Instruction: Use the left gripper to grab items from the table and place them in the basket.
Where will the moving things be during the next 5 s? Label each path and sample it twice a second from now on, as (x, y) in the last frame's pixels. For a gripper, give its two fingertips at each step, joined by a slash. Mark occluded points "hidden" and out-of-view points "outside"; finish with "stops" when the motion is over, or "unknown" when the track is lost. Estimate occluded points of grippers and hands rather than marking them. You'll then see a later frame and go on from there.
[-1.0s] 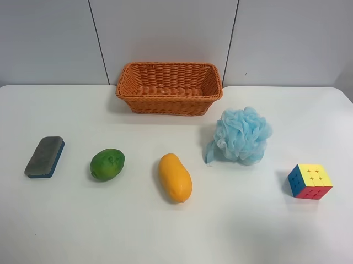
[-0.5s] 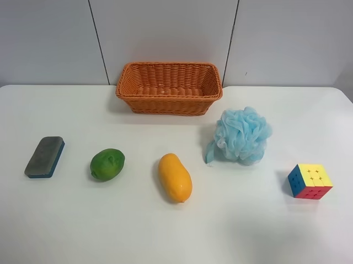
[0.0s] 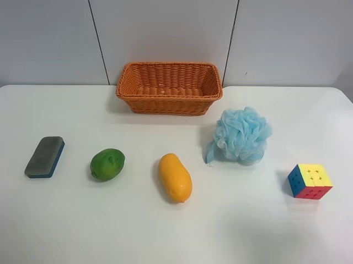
green lime: (108, 164) (108, 164) (108, 164) (108, 164) (108, 164) (108, 152) (108, 127) (108, 102) (120, 88) (143, 85) (166, 83)
black gripper: outside outside outside outside (88, 154)/(124, 172) (92, 149)/(126, 166) (93, 125)/(125, 140) (94, 101)/(125, 115) (106, 87)/(135, 99) (131, 84)/(156, 93) (155, 81)/(178, 88)

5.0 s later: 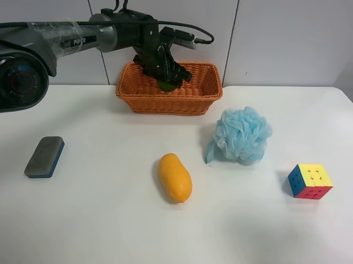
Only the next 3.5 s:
green lime: (168, 82) (168, 86) (169, 89) stops
black gripper: (157, 81)/(179, 87) (138, 67)/(168, 75) (120, 53)/(156, 63) outside outside outside outside outside

